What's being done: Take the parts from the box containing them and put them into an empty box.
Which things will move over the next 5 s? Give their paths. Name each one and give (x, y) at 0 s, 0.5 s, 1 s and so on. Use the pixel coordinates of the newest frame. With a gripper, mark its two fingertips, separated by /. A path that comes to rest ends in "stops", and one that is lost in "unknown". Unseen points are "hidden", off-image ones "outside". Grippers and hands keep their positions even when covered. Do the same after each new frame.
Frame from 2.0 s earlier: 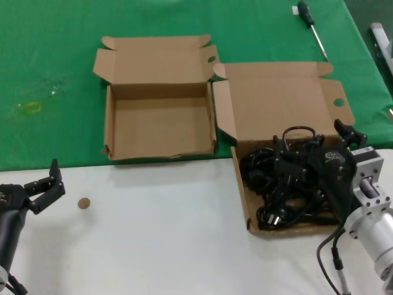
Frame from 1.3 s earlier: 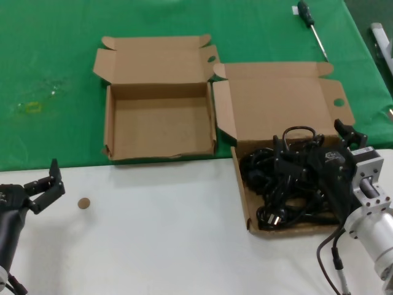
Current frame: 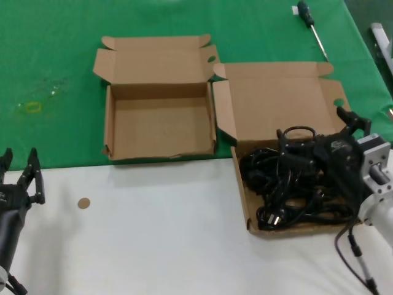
bundled black power cord: (290, 172) (290, 172) (290, 172) (290, 172) (290, 172) (290, 172) (291, 173) (293, 169) (288, 154) (260, 117) (187, 110)
robot's left gripper: (10, 155)/(36, 153) (18, 153)/(29, 152) stops
robot's right gripper: (282, 133)/(339, 112) (287, 128)/(338, 91) (281, 160)/(303, 98) (310, 180)/(299, 117) (314, 188)/(291, 132) (309, 196)/(286, 145) (310, 199)/(291, 159) (294, 180)/(286, 163) (293, 156)/(290, 146) (263, 119)/(261, 110) (190, 107)/(188, 98)

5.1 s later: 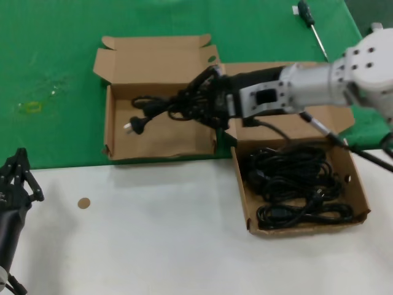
bundled black power cord: (172, 108) (159, 109) (158, 118) (160, 121) stops
robot's left gripper: (21, 153)/(26, 152) (21, 153)/(26, 152) (21, 153)/(26, 152) (21, 153)/(26, 152) (21, 153)/(26, 152) (18, 153)/(29, 152) (7, 155)/(39, 153) outside/(49, 156) outside/(55, 160) stops
robot's right gripper: (178, 109)/(176, 100) (155, 116)/(153, 107) (160, 111)/(158, 101) (167, 117)/(164, 98) (177, 120)/(172, 79) (181, 129)/(183, 75) (188, 134)/(207, 80) (205, 136)/(239, 89) (231, 138)/(278, 103) (266, 140)/(322, 120) (277, 141)/(335, 125)

